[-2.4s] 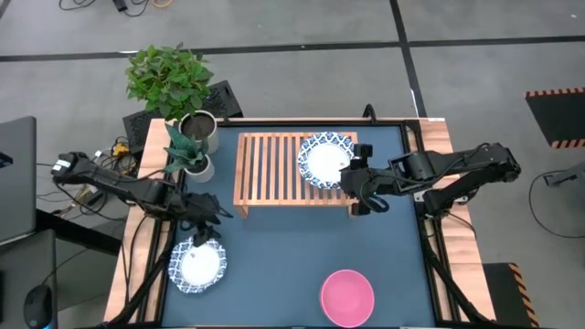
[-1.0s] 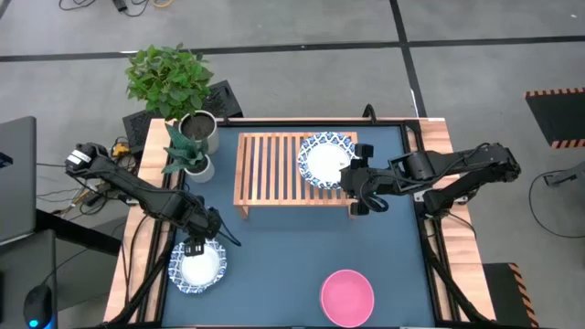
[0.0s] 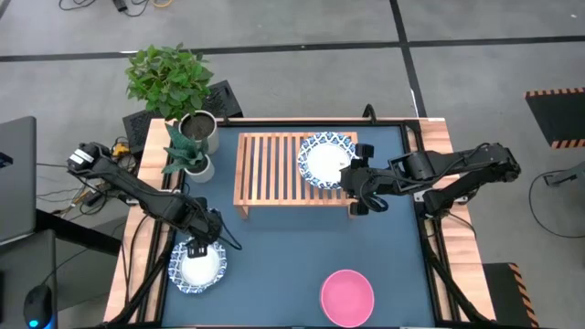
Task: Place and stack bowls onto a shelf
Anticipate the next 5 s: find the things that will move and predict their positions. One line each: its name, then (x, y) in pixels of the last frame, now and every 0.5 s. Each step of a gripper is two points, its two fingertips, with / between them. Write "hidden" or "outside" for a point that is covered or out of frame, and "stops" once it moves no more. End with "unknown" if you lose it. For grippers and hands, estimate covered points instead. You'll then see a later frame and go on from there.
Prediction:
blue patterned paper bowl: (197, 265) (197, 265) (198, 266) (199, 265) (222, 267) (253, 225) (269, 183) (269, 161) (272, 154) stops
robot's left gripper: (207, 226)/(207, 241) (202, 233)/(201, 247) (204, 239)/(204, 244) (204, 242)/(204, 242) (217, 243)/(217, 243) (243, 207)/(243, 207) (247, 166)/(247, 166) (244, 151)/(244, 151) (249, 146)/(249, 146) stops
robot's right gripper: (339, 184)/(340, 172) (339, 184)/(340, 172) (339, 184)/(340, 172) (338, 184)/(340, 172) (338, 184)/(340, 172) (331, 183)/(334, 171) (307, 178)/(310, 165) (306, 177)/(310, 163) (295, 171)/(300, 158) (304, 164)/(312, 151) (301, 152)/(310, 140)

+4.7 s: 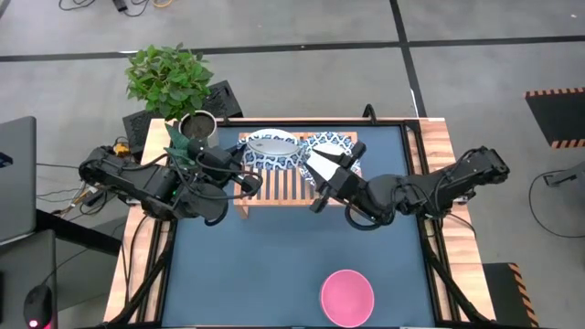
blue patterned paper bowl: (271, 150) (272, 150) (275, 151) (279, 152) (305, 137) (341, 124) (336, 137) (330, 149) (330, 155) stops
robot's left gripper: (246, 142)/(246, 142) (247, 144)/(247, 144) (250, 146)/(250, 146) (257, 154)/(260, 157) (250, 151)/(263, 167) (250, 150)/(262, 167) (252, 156)/(264, 173) (250, 158)/(261, 175) (251, 160)/(262, 178) (252, 162)/(262, 179) (255, 170)/(263, 188)
robot's right gripper: (303, 161)/(313, 148) (301, 149)/(310, 137) (304, 146)/(305, 143) (305, 144)/(305, 144) (335, 125)/(335, 125) (366, 118)/(366, 118) (353, 135)/(353, 135) (349, 140)/(350, 140) (348, 141)/(352, 139) (358, 149)/(364, 145) (363, 220)/(366, 209)

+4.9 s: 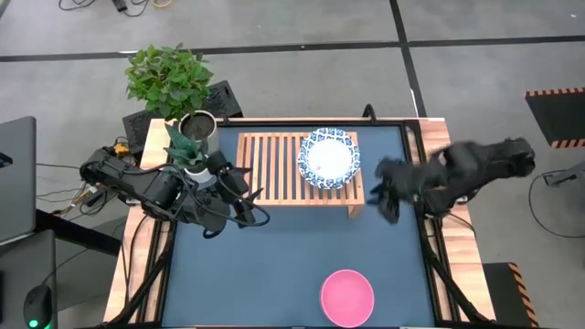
pink bowl: (347, 298) (347, 298) (347, 298) (347, 298) (347, 297) (347, 296) (335, 262) (300, 174) (279, 154) (271, 166) (272, 157)
robot's left gripper: (254, 169)/(263, 187) (255, 171)/(264, 189) (256, 175)/(264, 193) (257, 177)/(264, 195) (257, 177)/(264, 195) (256, 177)/(264, 195) (251, 177)/(258, 195) (239, 177)/(246, 195) (234, 175)/(242, 193) stops
robot's right gripper: (367, 204)/(371, 194) (346, 256)/(346, 244) (342, 275)/(341, 262) (342, 278)/(341, 266) (342, 272)/(341, 269) (342, 270)/(342, 269) (327, 233)/(327, 232) (300, 149)/(300, 148) (280, 135)/(280, 135) (271, 146)/(271, 145) (275, 138)/(275, 137)

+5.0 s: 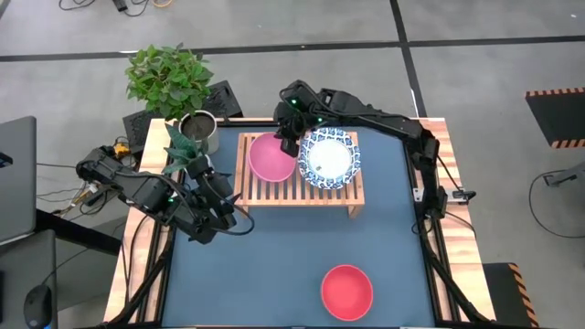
robot's right gripper: (275, 138)/(275, 137) (273, 140)/(275, 135) (274, 136)/(277, 125) (317, 180)/(320, 168) (335, 245)/(336, 229) (357, 260)/(362, 246) (348, 269)/(350, 255) (360, 248)/(362, 232) (355, 253)/(357, 240) (348, 269)/(349, 255) (347, 270)/(348, 257)

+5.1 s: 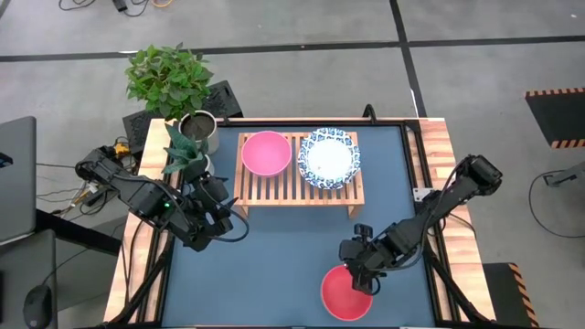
red bowl: (346, 292) (346, 292) (347, 290) (347, 289) (346, 287) (345, 285) (341, 272) (318, 214) (286, 150) (271, 143) (272, 145)
robot's right gripper: (347, 270)/(348, 257) (346, 270)/(347, 261) (346, 267)/(347, 263) (345, 268)/(345, 258) (345, 262)/(345, 260) (344, 260)/(344, 259) (341, 253)/(341, 253) (315, 180)/(315, 179) (287, 121)/(287, 120) (273, 121)/(273, 121) (274, 126)/(275, 125)

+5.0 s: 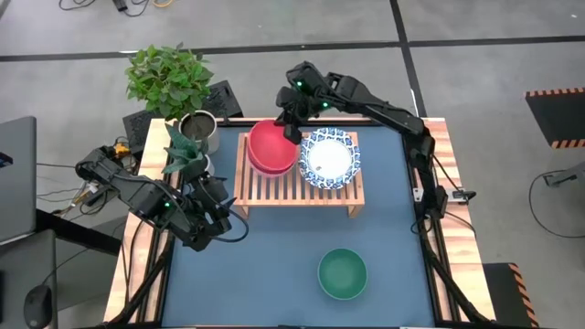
robot's right gripper: (274, 126)/(275, 125) (274, 127)/(275, 120) (272, 127)/(270, 119) (268, 126)/(268, 121) (253, 124)/(253, 119) (245, 131)/(245, 124) (299, 158)/(299, 151) (342, 196)/(342, 188) (364, 244)/(368, 233) (343, 248)/(347, 235) (346, 252)/(349, 239)

